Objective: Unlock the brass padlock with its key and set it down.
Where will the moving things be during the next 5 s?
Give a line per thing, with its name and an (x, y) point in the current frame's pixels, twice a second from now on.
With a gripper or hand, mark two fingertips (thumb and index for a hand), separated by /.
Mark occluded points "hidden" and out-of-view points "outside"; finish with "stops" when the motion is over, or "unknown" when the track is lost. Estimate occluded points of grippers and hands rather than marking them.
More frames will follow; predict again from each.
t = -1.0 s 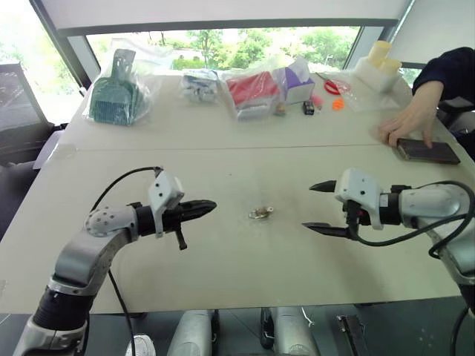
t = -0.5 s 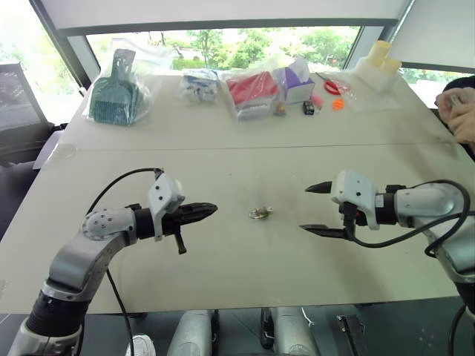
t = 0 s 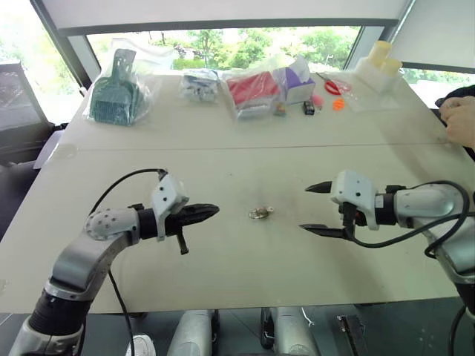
brass padlock: (259, 214) (259, 214) (259, 214) (262, 213) (262, 213) (262, 212) (262, 212) (260, 212) (247, 210) (240, 190) (244, 188)
small silver key: (269, 210) (269, 210) (269, 210) (272, 210) (272, 209) (272, 208) (273, 207) (270, 208) (258, 208) (253, 189) (255, 187)
dark smartphone: hidden (448, 102) (462, 133) (470, 153) (469, 155) (469, 156) (468, 156) (467, 155) stops
left gripper: (219, 208)/(219, 210) (240, 197)/(254, 222) (257, 200)/(272, 226) (263, 202)/(271, 217) (261, 200)/(271, 220) (259, 197)/(270, 224) (260, 199)/(272, 224) (263, 205)/(269, 215) (252, 204)/(255, 214) (247, 185)/(248, 197) (250, 182)/(252, 194)
right gripper: (305, 190)/(299, 225) (304, 191)/(296, 227) (308, 192)/(298, 228) (310, 190)/(298, 225) (303, 182)/(292, 218) (296, 173)/(286, 211) (292, 167)/(284, 205) (294, 166)/(286, 203) (289, 165)/(282, 202) (267, 163)/(263, 198) (259, 169)/(257, 193)
human hand: (448, 110)/(442, 117) (441, 111)/(443, 120) (462, 122)/(454, 133) (462, 141)/(468, 156) (460, 142)/(467, 157) (459, 144)/(466, 159) (459, 143)/(465, 158) (459, 141)/(465, 157) (459, 138)/(465, 154) stops

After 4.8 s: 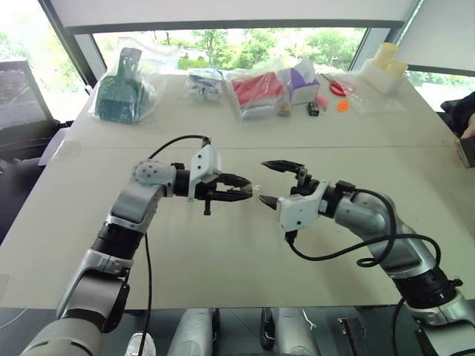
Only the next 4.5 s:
dark smartphone: (468, 152) (468, 150) (466, 149) (462, 146) (459, 143) (456, 140) (455, 137) stops
left gripper: (251, 183)/(252, 195) (250, 180)/(251, 192) (251, 179)/(251, 192) (250, 179)/(250, 192) (249, 178)/(250, 191) (249, 176)/(251, 189) (243, 168)/(245, 187) (240, 172)/(241, 186) (239, 184)/(240, 187) (238, 182)/(238, 185)
right gripper: (261, 163)/(258, 196) (255, 177)/(255, 188) (252, 184)/(252, 186) (256, 173)/(258, 188) (251, 169)/(254, 188) (243, 178)/(244, 185) (243, 177)/(245, 184) stops
human hand: (461, 138)/(466, 154) (462, 137)/(467, 153) (461, 135)/(467, 152) (466, 133)/(459, 139) (468, 131)/(452, 130) (466, 128)/(448, 128) (456, 124)/(459, 142) (449, 122)/(465, 151) stops

